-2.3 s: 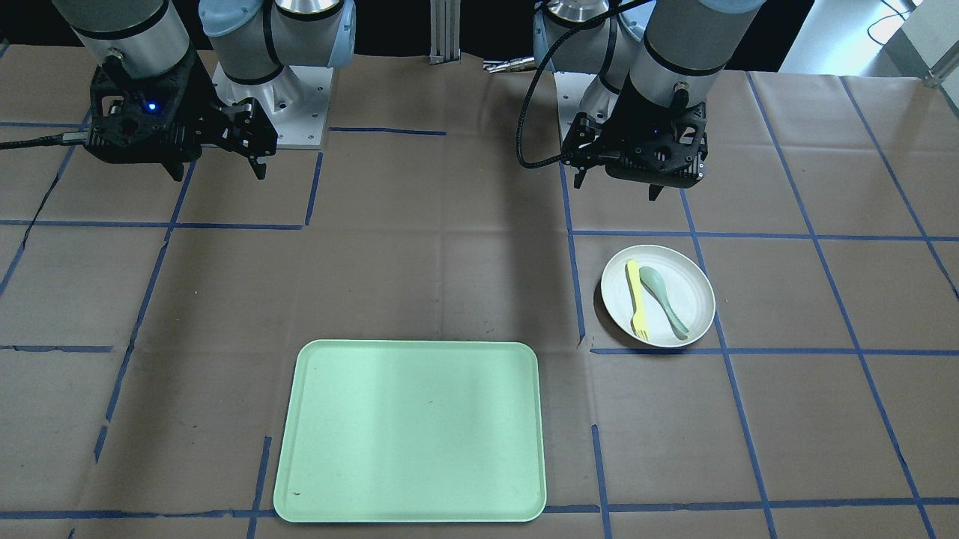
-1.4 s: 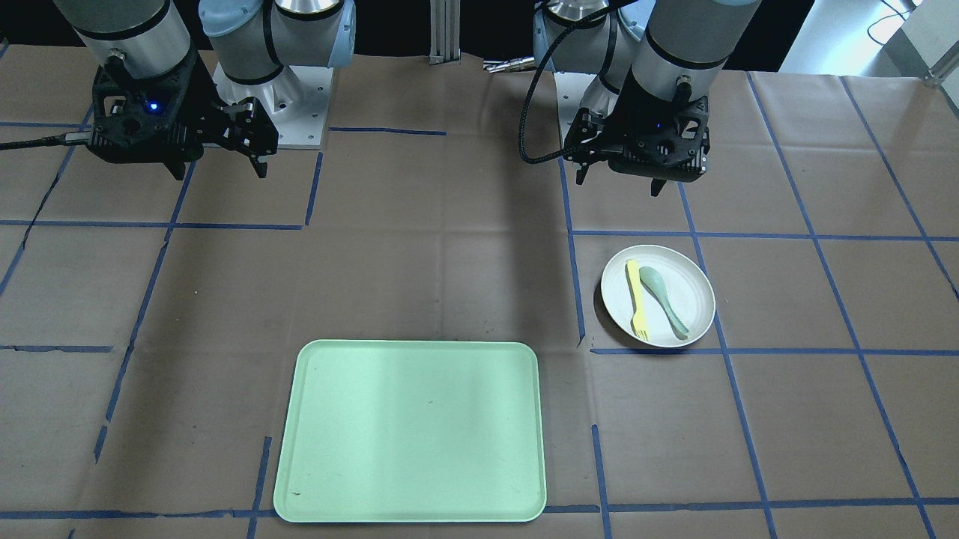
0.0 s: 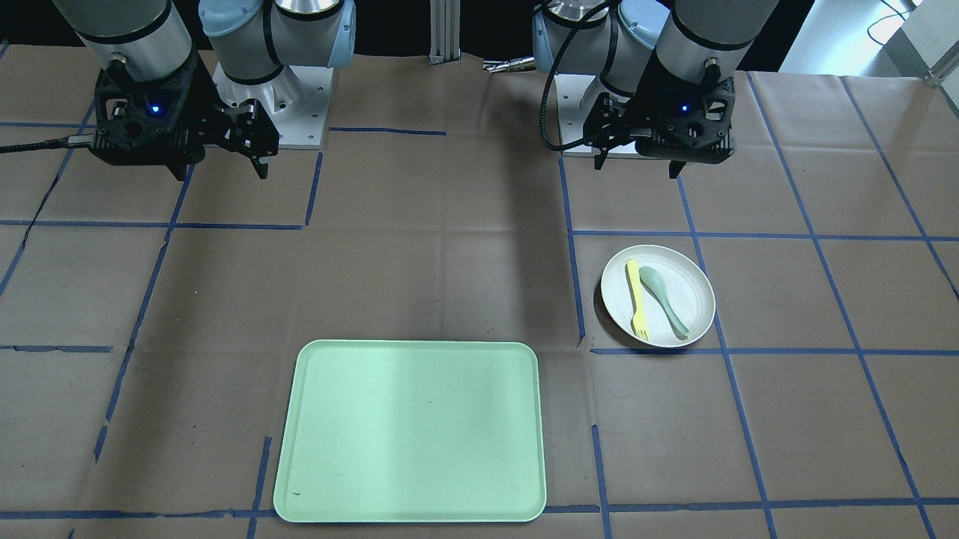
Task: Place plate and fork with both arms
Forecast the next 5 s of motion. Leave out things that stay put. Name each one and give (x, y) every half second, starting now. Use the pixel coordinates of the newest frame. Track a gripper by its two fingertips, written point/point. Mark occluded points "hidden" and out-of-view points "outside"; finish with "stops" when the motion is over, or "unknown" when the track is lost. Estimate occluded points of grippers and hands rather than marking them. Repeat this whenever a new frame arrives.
white round plate: (658, 295) (658, 295) (658, 295) (658, 295) (658, 295) (658, 295) (657, 296) (649, 304) (620, 318) (590, 332) (551, 359)
yellow plastic fork: (637, 299) (637, 299) (637, 299) (637, 299) (637, 299) (637, 299) (636, 299) (629, 307) (599, 323) (570, 339) (531, 366)
grey-green spoon: (664, 299) (664, 299) (664, 299) (664, 299) (664, 299) (664, 299) (663, 300) (654, 308) (626, 321) (598, 334) (560, 360)
robot's left gripper: (668, 173)/(601, 165) (701, 165)/(635, 159) (736, 208)/(680, 201) (751, 247)/(701, 244) (740, 285)/(694, 281) (729, 296)/(688, 291) (711, 300)/(693, 297) (703, 302)/(701, 302) (707, 303)/(705, 303) (672, 313)/(670, 313) (593, 362)/(591, 361)

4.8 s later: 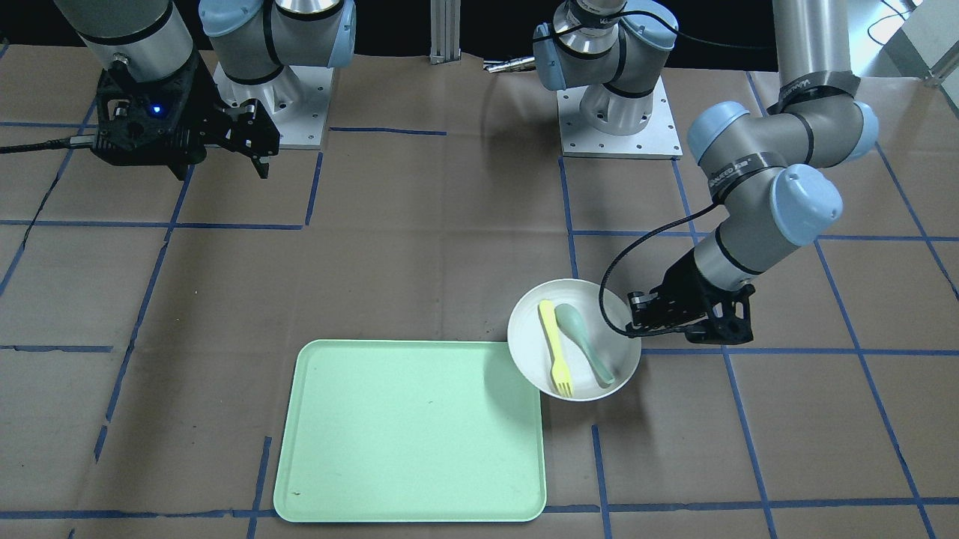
white round plate: (574, 340) (523, 383) (471, 425) (444, 443) (435, 440) (427, 438) stops
yellow plastic fork: (554, 347) (504, 389) (453, 432) (426, 449) (417, 446) (409, 444) stops
grey-green spoon: (583, 341) (533, 383) (484, 426) (457, 443) (449, 441) (441, 439) stops
robot's left gripper: (631, 333)/(630, 333) (550, 400)/(548, 400) (519, 432)/(517, 432) (504, 435)/(502, 435) (496, 433)/(494, 433) (491, 431)/(488, 431) (494, 424)/(470, 421) (542, 367)/(482, 362) (620, 206)/(552, 204) (656, 159)/(591, 151) (676, 165)/(612, 159)
robot's right gripper: (264, 172)/(189, 173) (264, 172)/(189, 173) (264, 172)/(189, 173) (264, 172)/(190, 173) (264, 172)/(189, 173) (264, 172)/(189, 173) (264, 172)/(190, 173) (264, 172)/(189, 173) (265, 172)/(190, 173) (260, 178)/(184, 178) (297, 222)/(220, 222)

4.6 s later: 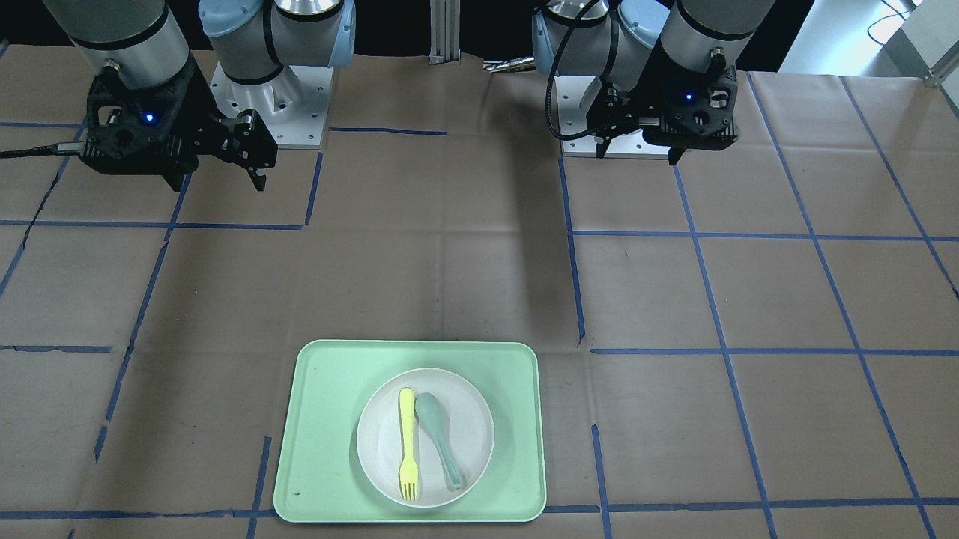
robot's left gripper: (667, 161)/(602, 154) (678, 169)/(613, 164) (682, 181)/(617, 176) (683, 179)/(617, 174) (683, 179)/(618, 174) (683, 179)/(617, 175) (682, 183)/(617, 179) (677, 177)/(613, 172) (677, 183)/(613, 179) (683, 181)/(619, 178) (687, 179)/(623, 176)
robot's right gripper: (262, 184)/(185, 183) (323, 245)/(246, 245) (407, 319)/(332, 321) (431, 377)/(362, 379) (424, 407)/(380, 409) (426, 429)/(386, 431) (422, 437)/(386, 439) (421, 438)/(386, 440) (420, 438)/(389, 439) (416, 440)/(395, 441) (412, 442)/(400, 442)

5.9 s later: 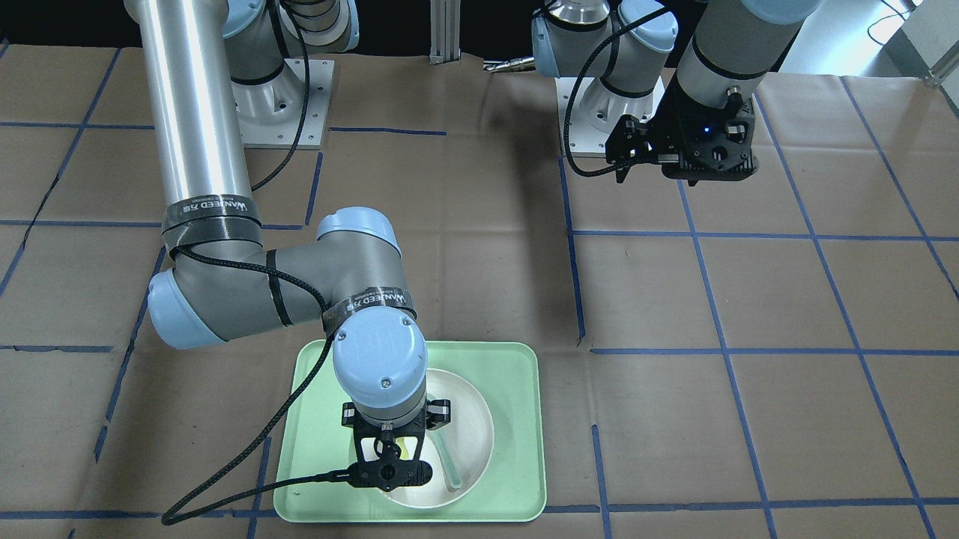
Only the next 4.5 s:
yellow plastic fork: (397, 443) (370, 441) (342, 439) (322, 437) stops
robot's right gripper: (407, 427)/(394, 427) (359, 422)/(347, 421) (335, 429)/(323, 428) (339, 438)/(307, 435) (338, 414)/(273, 409) (302, 323)/(227, 321) (272, 228)/(193, 228) (260, 168)/(186, 166) (276, 165)/(204, 162) (276, 166)/(203, 164)

